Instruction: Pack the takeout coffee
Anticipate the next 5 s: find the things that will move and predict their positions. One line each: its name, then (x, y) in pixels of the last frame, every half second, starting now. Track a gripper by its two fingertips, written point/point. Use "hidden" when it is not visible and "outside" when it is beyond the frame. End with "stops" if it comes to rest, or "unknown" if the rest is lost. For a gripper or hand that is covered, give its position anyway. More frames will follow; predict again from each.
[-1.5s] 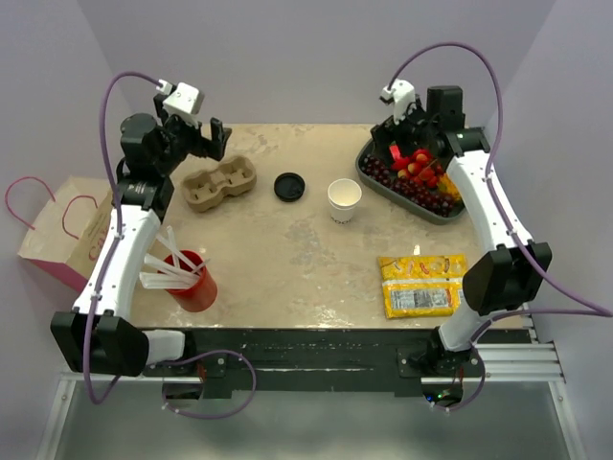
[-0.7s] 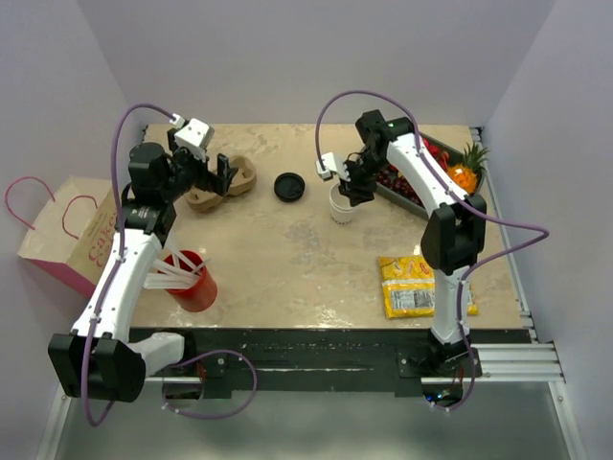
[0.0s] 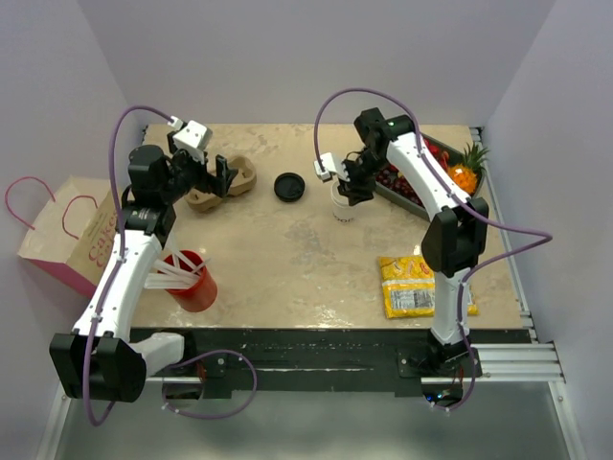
white paper cup: (344, 200) (344, 200) (344, 200) (344, 200) (343, 198) (341, 192) (342, 187) (346, 184) (350, 179) (345, 154) (324, 228)
robot's left gripper: (206, 153)/(236, 169) (207, 153)/(236, 168) (207, 154)/(237, 169) (207, 154)/(237, 169) (208, 156)/(237, 171) (211, 158)/(240, 173) (219, 163)/(246, 175) (255, 160)/(279, 167) (294, 165)/(316, 163) (306, 169)/(327, 167) (226, 123)/(258, 131)
robot's right gripper: (350, 205)/(346, 192) (351, 209)/(349, 201) (350, 206)/(349, 200) (351, 206)/(350, 201) (350, 204)/(350, 203) (348, 186)/(348, 185) (349, 184)/(349, 184) (356, 171)/(356, 170) (352, 179)/(352, 178) (349, 156)/(349, 155) (325, 231)/(324, 230)

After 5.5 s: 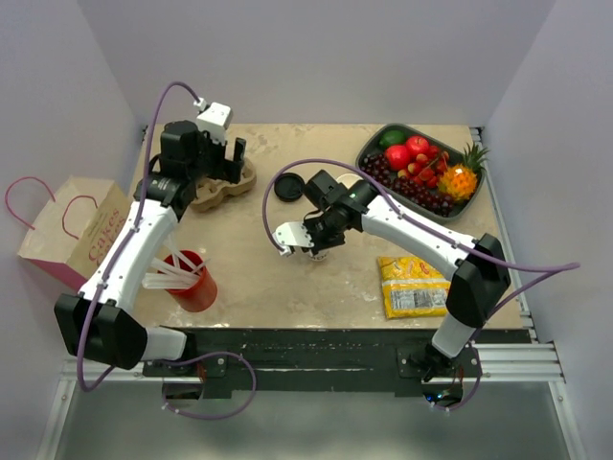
robot's left gripper: (208, 150)/(242, 162) (205, 153)/(239, 166) (206, 156)/(239, 169) (218, 160)/(249, 174) (241, 150)/(261, 157) (279, 164)/(291, 169) (276, 165)/(283, 168) (274, 170)/(279, 172) (276, 173)/(280, 174) stops
robot's right gripper: (320, 244)/(320, 244) (314, 244)/(314, 243) (315, 247)/(313, 242) (308, 226)/(306, 218) (313, 176)/(316, 168) (331, 173)/(334, 166) (333, 179)/(336, 172) (333, 180)/(337, 173) stops

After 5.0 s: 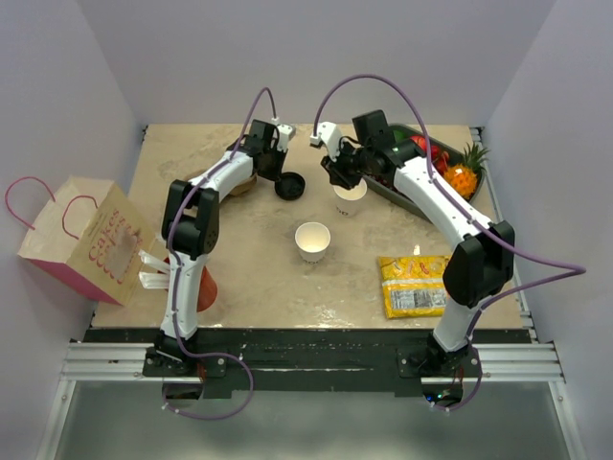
black plastic lid: (289, 186) (289, 186) (287, 184) (287, 184) (287, 184) (287, 184) (287, 184) (289, 184) (293, 171) (293, 164) (296, 182)
black plastic lid: (289, 187) (289, 187) (287, 185) (287, 185) (287, 185) (287, 185) (287, 185) (289, 185) (290, 181) (288, 197) (287, 224)
robot's left gripper: (277, 176)/(280, 177) (275, 176)/(280, 177) (273, 175)/(277, 177) (274, 172)/(278, 173) (274, 174)/(277, 175) (273, 174)/(276, 175) (273, 175)/(276, 176) (275, 176)/(276, 176) (283, 158)/(283, 158) (281, 150)/(281, 150) (286, 169)/(287, 169)
robot's right gripper: (331, 182)/(334, 175) (330, 181)/(333, 174) (329, 180)/(332, 173) (328, 180)/(331, 174) (328, 180)/(331, 174) (328, 180)/(331, 174) (328, 181)/(331, 175) (327, 183)/(330, 177) (325, 165)/(329, 159) (348, 150)/(354, 145) (350, 162)/(356, 157)

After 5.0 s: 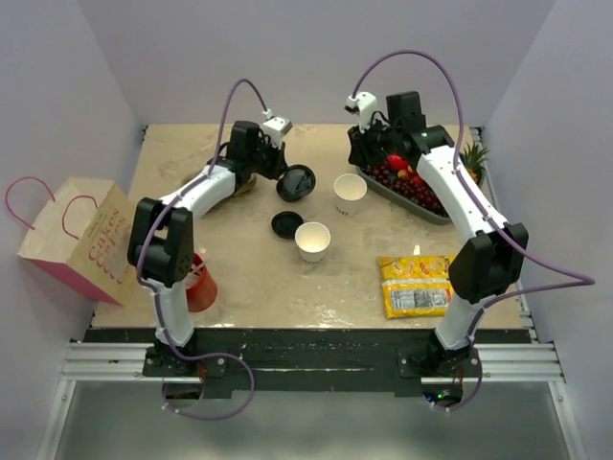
black plastic lid: (296, 182) (292, 182) (309, 209) (311, 218) (311, 218) (311, 218) (311, 218) (311, 218) (311, 218) (310, 217) (313, 209)
black plastic lid: (287, 224) (287, 224) (287, 224) (287, 224) (287, 224) (285, 223) (284, 224) (284, 224) (284, 224) (284, 222) (290, 199)
robot's left gripper: (287, 168)/(287, 168) (278, 161)/(278, 161) (302, 194)/(302, 194) (310, 198)/(310, 198) (305, 179)/(308, 183) (289, 190)/(297, 198) (288, 210)/(292, 223) (284, 229)/(284, 237) (284, 232)/(283, 237) (282, 233)/(282, 233) (282, 209)/(282, 210)
robot's right gripper: (350, 161)/(356, 156) (355, 161)/(361, 155) (350, 171)/(356, 166) (348, 180)/(354, 174) (343, 191)/(349, 183) (340, 191)/(345, 181) (344, 199)/(349, 189) (345, 197)/(350, 187) stops

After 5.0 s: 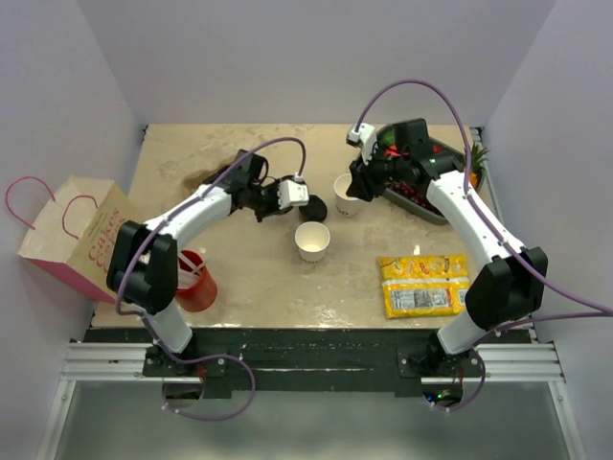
black plastic lid: (289, 199) (298, 193) (312, 215) (316, 223) (315, 229) (314, 236) (314, 234) (313, 232) (316, 233) stops
robot's left gripper: (282, 212)/(282, 213) (299, 203)/(299, 203) (307, 224)/(307, 224) (312, 221)/(312, 221) (312, 226)/(312, 226) (312, 229)/(312, 229) (308, 227)/(308, 226) (304, 223)/(305, 222) (302, 225)/(304, 224) stops
robot's right gripper: (347, 193)/(353, 184) (346, 192)/(353, 183) (339, 210)/(347, 199) (339, 220)/(348, 209) (334, 225)/(344, 215) (326, 230)/(336, 220) (328, 228)/(340, 219) (325, 224)/(337, 215) (323, 225)/(335, 216) stops

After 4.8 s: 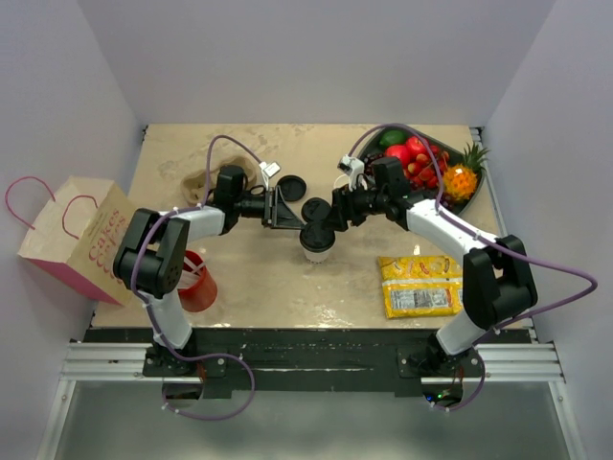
robot's right gripper: (322, 226)/(333, 219) (322, 227)/(333, 219) (323, 236)/(333, 228) (323, 239)/(333, 231) (323, 241)/(332, 233) (321, 242)/(327, 234) (316, 243)/(325, 237) (318, 234)/(327, 234) (320, 236)/(327, 239) stops

